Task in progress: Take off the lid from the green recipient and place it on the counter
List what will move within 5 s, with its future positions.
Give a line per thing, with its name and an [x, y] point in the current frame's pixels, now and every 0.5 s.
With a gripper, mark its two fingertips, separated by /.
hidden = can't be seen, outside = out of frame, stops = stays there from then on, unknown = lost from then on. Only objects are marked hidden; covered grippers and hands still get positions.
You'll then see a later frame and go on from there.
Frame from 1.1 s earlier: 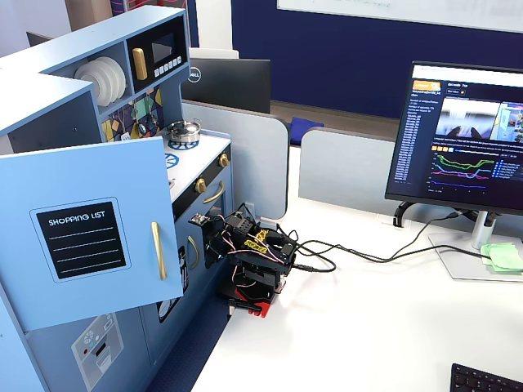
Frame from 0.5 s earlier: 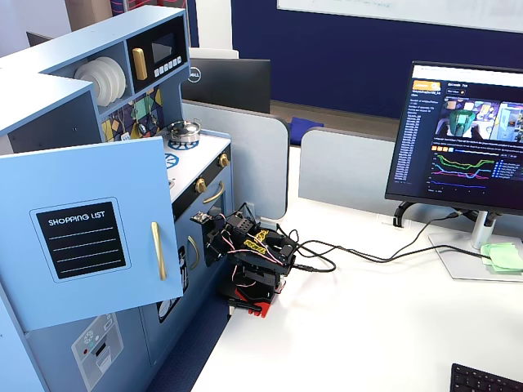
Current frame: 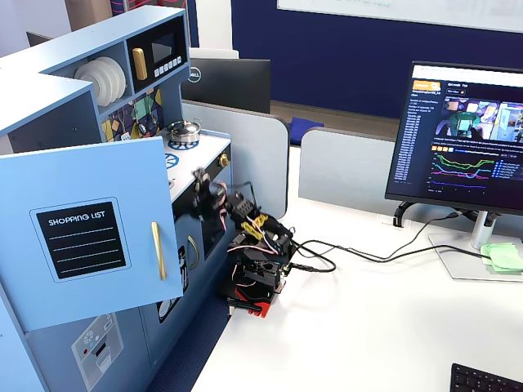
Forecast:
green lid: hidden hidden hidden hidden hidden hidden hidden [164, 127] [169, 146] [172, 158] [172, 163]
black robot gripper: [172, 220]/[176, 215] [150, 176]/[159, 164] [140, 172]/[150, 160] [140, 174]/[150, 163] [141, 174]/[148, 166] [143, 174]/[147, 169] [153, 160]/[157, 156] [169, 140]/[175, 136] [178, 153]/[183, 149] [177, 161]/[185, 157] [170, 161]/[185, 156]

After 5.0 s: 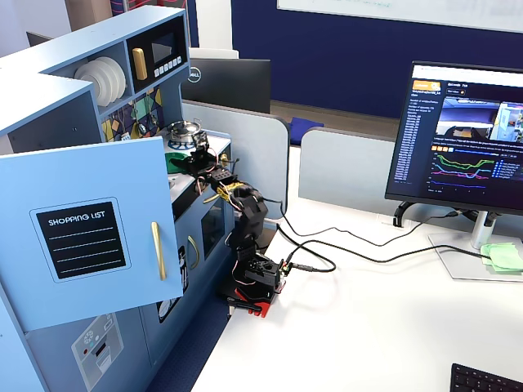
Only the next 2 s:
black robot gripper: [170, 161]/[185, 156] [184, 220]/[195, 212] [205, 269]/[209, 265] [203, 273]/[206, 269] [203, 274]/[205, 271]

